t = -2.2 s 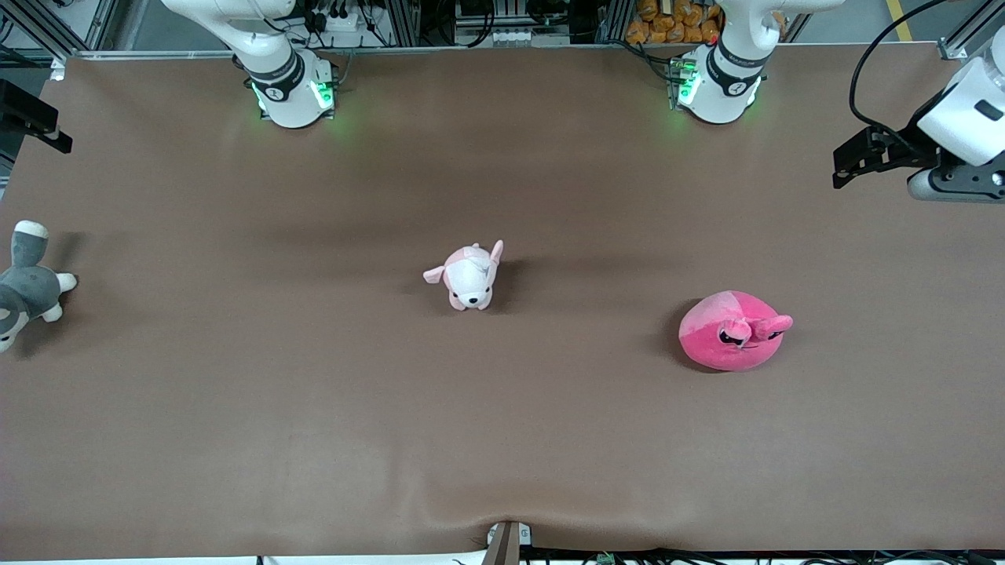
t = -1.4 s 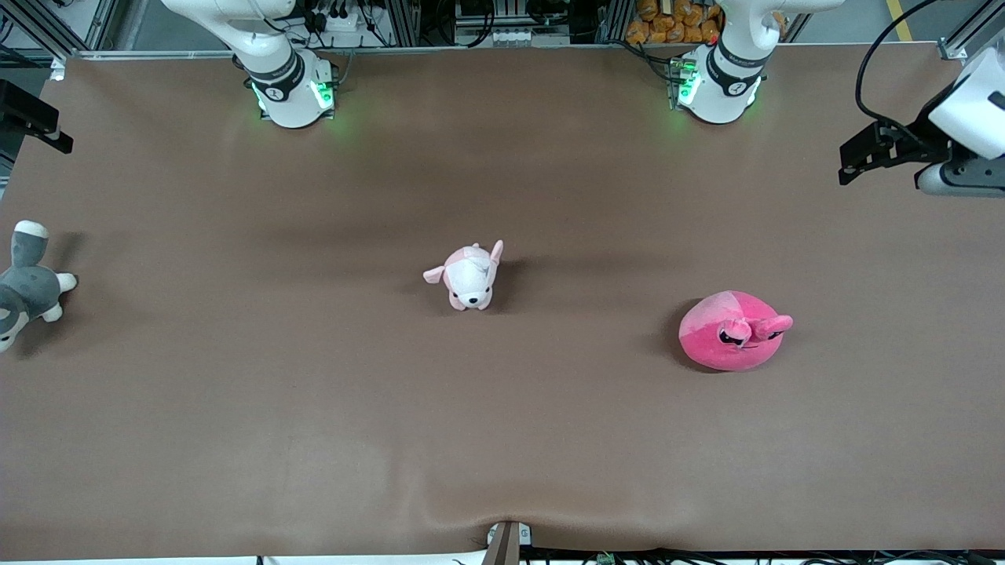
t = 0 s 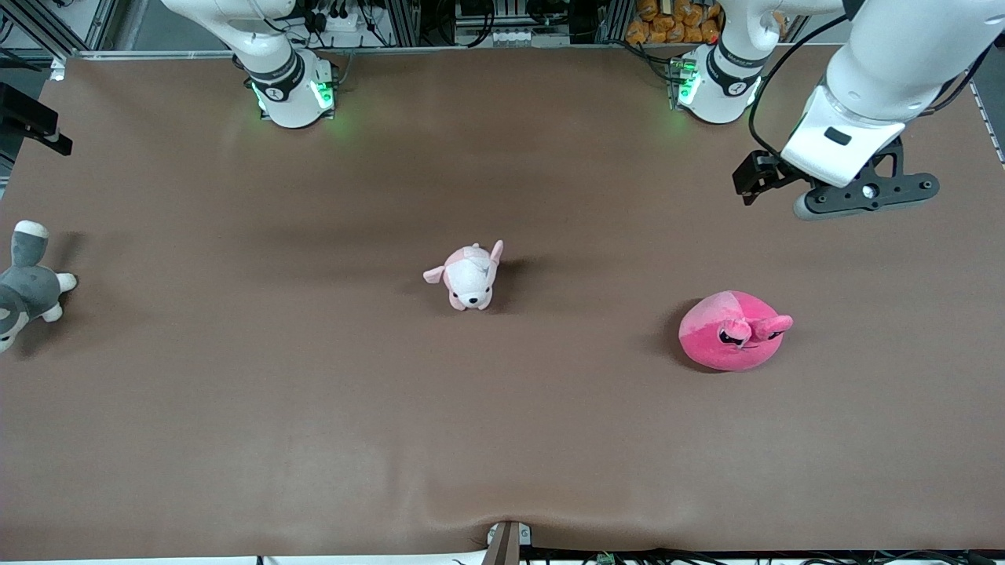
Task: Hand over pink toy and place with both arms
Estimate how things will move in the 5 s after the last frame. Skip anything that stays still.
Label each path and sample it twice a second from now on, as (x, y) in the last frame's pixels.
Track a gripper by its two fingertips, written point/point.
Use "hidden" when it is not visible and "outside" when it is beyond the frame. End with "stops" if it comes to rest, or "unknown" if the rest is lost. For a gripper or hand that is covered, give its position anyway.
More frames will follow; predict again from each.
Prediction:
bright pink round plush toy: (733, 331) (733, 331) (733, 331) (733, 331) (733, 331) (733, 331) (731, 336) (727, 345) (650, 309) (551, 274) (479, 270)
robot's left gripper: (751, 202)/(818, 192) (708, 227)/(772, 212) (720, 242)/(778, 223) (773, 337)/(810, 300) (789, 355)/(801, 308) (774, 349)/(781, 303) (763, 342)/(767, 311) (745, 332)/(747, 326) (667, 289)/(668, 281) (555, 254)/(557, 246) (475, 248)/(476, 241)
robot's right gripper: outside/(68, 149) outside/(64, 152) outside/(66, 155) (1, 165)/(69, 160) (9, 177)/(76, 173) outside/(61, 188) outside/(62, 227) (70, 242)/(124, 246) (191, 214)/(198, 262) (334, 210)/(330, 271) (418, 207)/(416, 265)

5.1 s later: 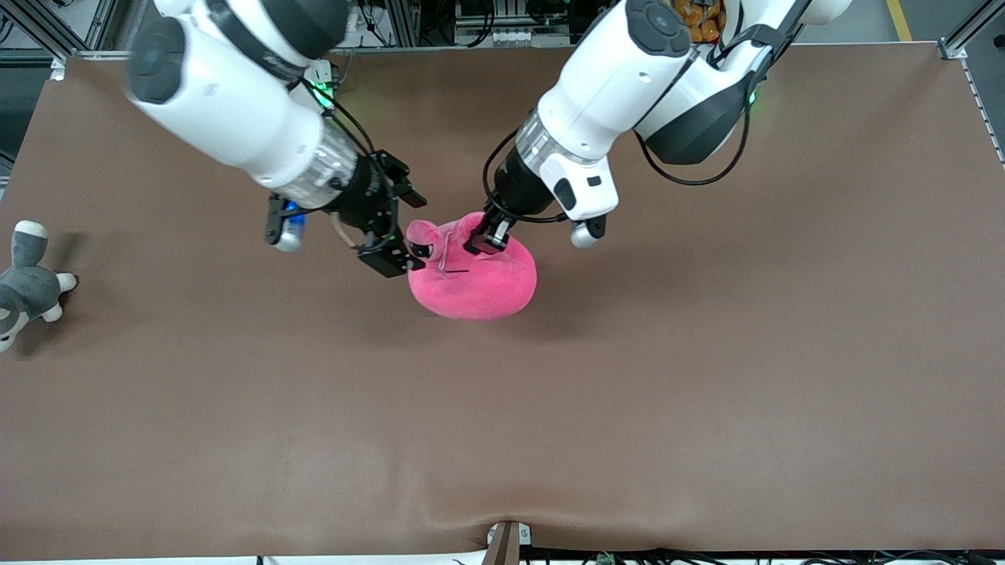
bright pink round plush toy: (471, 270) (471, 279) (459, 278) (405, 290) (316, 307) (252, 312) (235, 315) stops
robot's left gripper: (471, 249)/(473, 242) (464, 253)/(466, 247) (467, 257)/(469, 250) (531, 318)/(540, 280) (645, 360)/(668, 317) (697, 323)/(734, 290) (750, 272)/(805, 254) (780, 204)/(845, 206) (815, 150)/(881, 161) (829, 162)/(897, 171) (844, 180)/(913, 186)
robot's right gripper: (422, 207)/(421, 264) (419, 224)/(421, 253) (416, 238)/(417, 247) (371, 257)/(370, 265) (260, 271)/(260, 279) (197, 307)/(200, 313) (180, 309)/(184, 316) (157, 303)/(177, 332) (96, 282)/(128, 320) (41, 166)/(102, 190) (54, 139)/(119, 149)

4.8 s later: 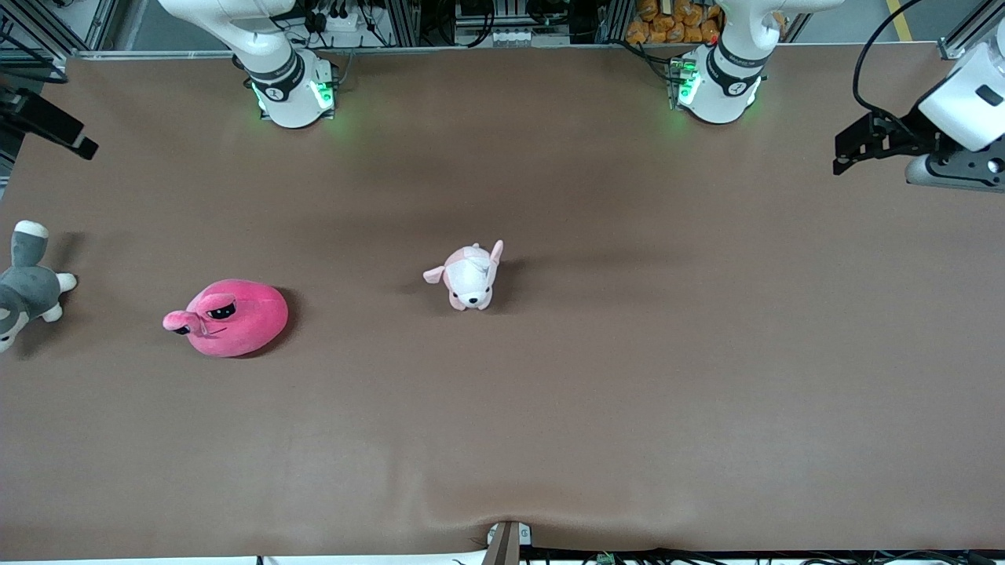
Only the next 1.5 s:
robot's left gripper: (839, 174)/(908, 180) (848, 181)/(917, 186) (852, 182)/(921, 186) (863, 187)/(934, 191)
robot's right gripper: (29, 133)/(93, 152) (37, 136)/(109, 138) (7, 136)/(82, 139) (9, 136)/(83, 140)

